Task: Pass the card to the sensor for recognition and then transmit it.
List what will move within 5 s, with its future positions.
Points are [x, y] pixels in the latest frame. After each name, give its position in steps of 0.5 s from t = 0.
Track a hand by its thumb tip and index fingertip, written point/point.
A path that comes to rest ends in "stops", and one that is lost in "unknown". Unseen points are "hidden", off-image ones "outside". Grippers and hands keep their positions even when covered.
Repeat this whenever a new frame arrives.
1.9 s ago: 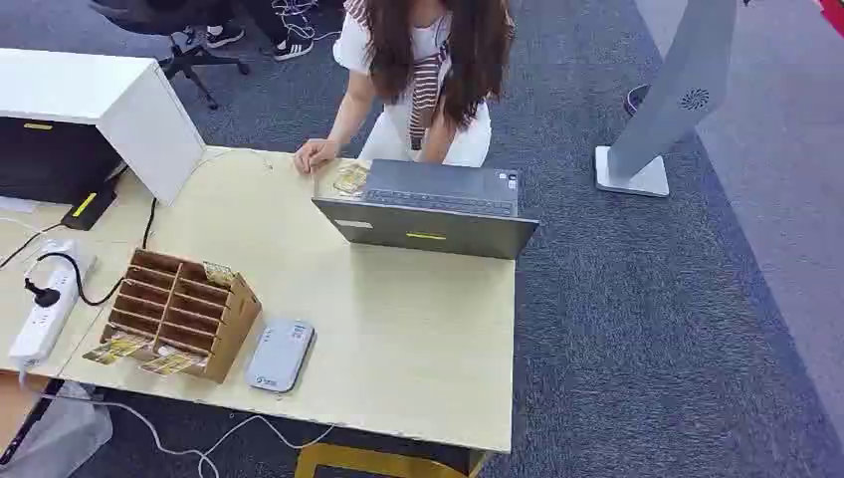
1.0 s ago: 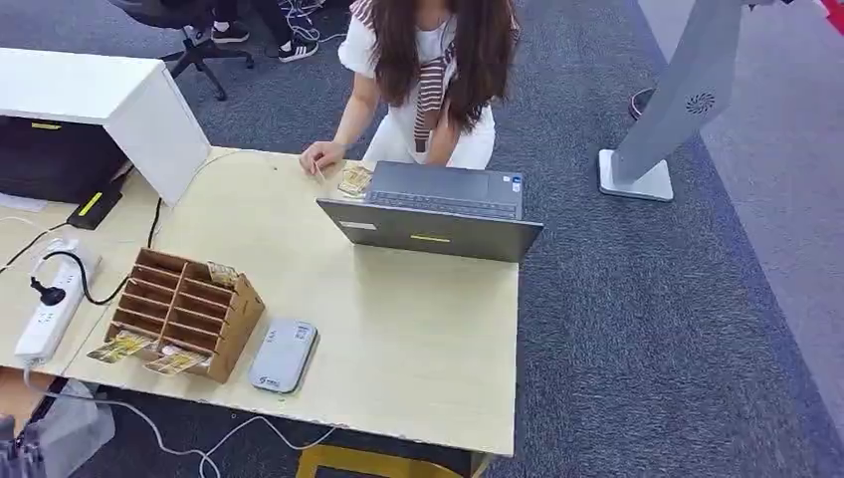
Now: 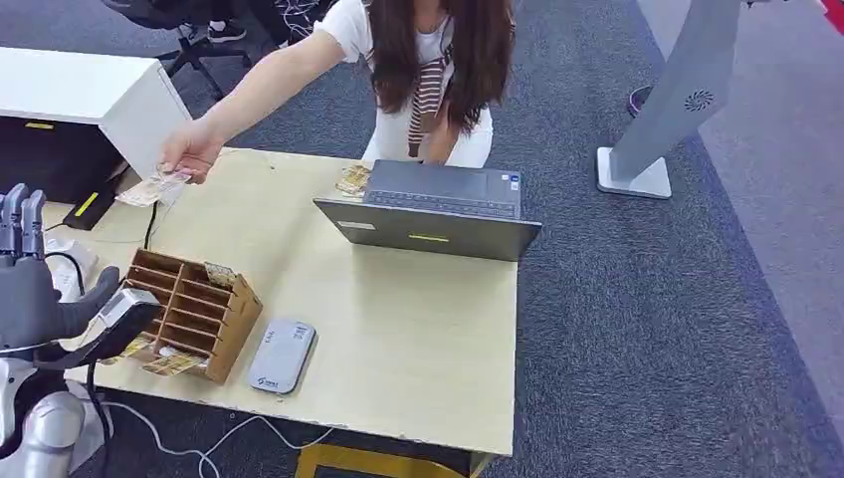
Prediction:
pale printed card: [152, 189] [135, 218] [152, 211] [169, 205] [171, 203] [170, 206] [222, 269] [259, 309] [270, 338] [280, 341] [269, 312]
grey robot hand: [112, 271]/[37, 193] [123, 242]/[76, 156] [145, 225]/[119, 171] [168, 209]/[162, 187] [175, 207]/[175, 193] [182, 209]/[181, 194] [240, 273]/[243, 260] [270, 310]/[274, 297] [283, 341]/[289, 329] [289, 347]/[290, 335] [281, 318]/[284, 305]
human hand on the left: [165, 168]/[174, 176] [148, 194]/[158, 202] [157, 192]/[168, 201] [167, 189]/[179, 200] [177, 194]/[189, 207] [293, 162]/[287, 166] [302, 166]/[297, 174] stops

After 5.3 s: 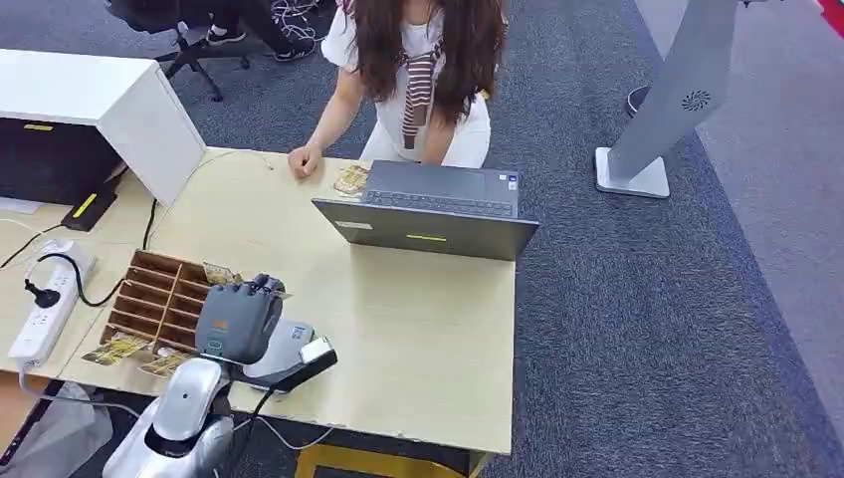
pale printed card: [262, 294] [231, 203] [198, 137] [244, 139] [307, 158] [348, 177] stops
grey robot hand: [276, 300]/[280, 287] [230, 209]/[231, 195] [193, 140]/[194, 128] [194, 150]/[192, 97] [216, 193]/[210, 115] [245, 243]/[235, 168] [259, 345]/[245, 279] [227, 424]/[211, 351] [163, 462]/[155, 377] [116, 474]/[98, 387] [128, 451]/[102, 369]
human hand on the left: [305, 166]/[297, 174] [265, 154]/[266, 181] [209, 133]/[214, 157] [249, 130]/[241, 137] [321, 87]/[313, 86] [374, 11]/[378, 3] outside outside outside [386, 160]/[367, 166] outside
human hand on the right: outside outside [431, 164]/[430, 177] [437, 164]/[435, 177] [446, 120]/[442, 134] [455, 46]/[446, 63] outside outside outside [435, 162]/[440, 174] outside

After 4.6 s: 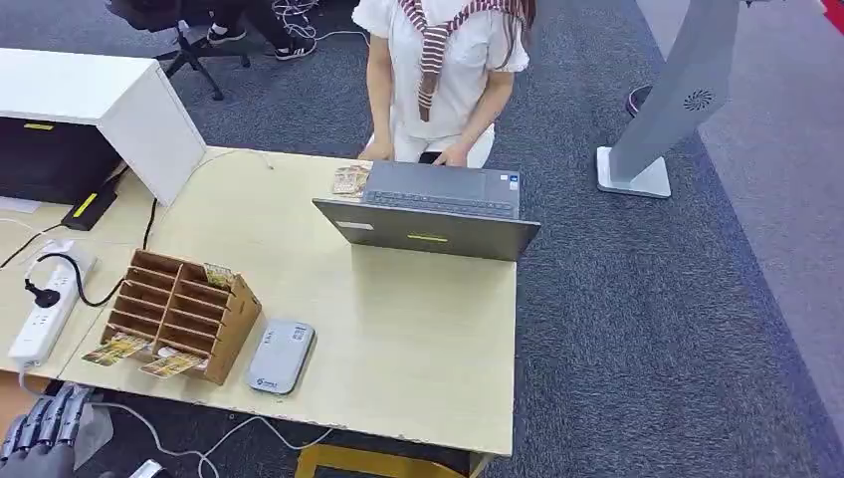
yellow printed card: [115, 349] [115, 349] [115, 349] [115, 349] [115, 349] [115, 349] [115, 349] [113, 355] [140, 359] [157, 353] [165, 299]
grey robot hand: [108, 475]/[87, 388] [133, 445]/[105, 365] [159, 414]/[123, 341] [170, 398]/[135, 327] [173, 395]/[140, 323] [173, 393]/[142, 322] [175, 390]/[146, 321] [165, 366]/[164, 353] [166, 366]/[162, 353] [164, 359]/[158, 346] [168, 304]/[166, 290]

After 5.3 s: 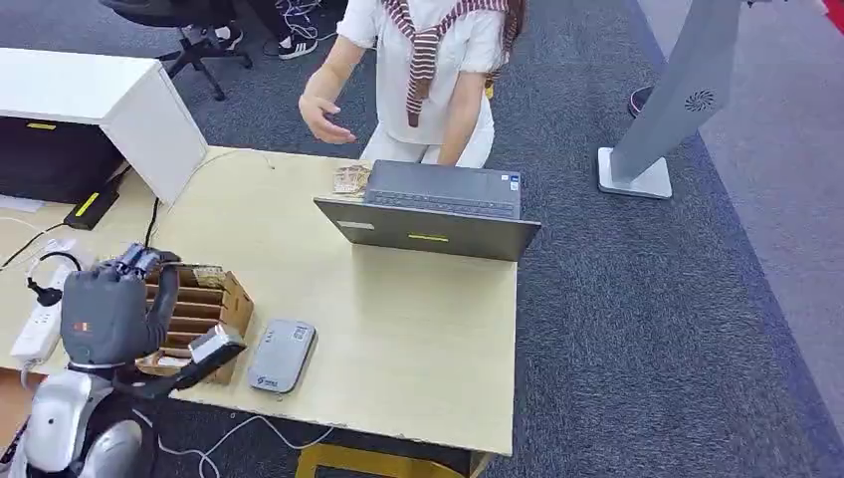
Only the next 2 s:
yellow printed card: [170, 267] [165, 177] [179, 158] stops
grey robot hand: [170, 271]/[171, 256] [158, 184]/[160, 169] [170, 164]/[169, 149] [177, 171]/[172, 138] [181, 176]/[174, 131]
human hand on the left: [339, 110]/[353, 137] [182, 131]/[178, 174] [171, 143]/[178, 162] [172, 152]/[178, 166] [173, 157]/[178, 168]

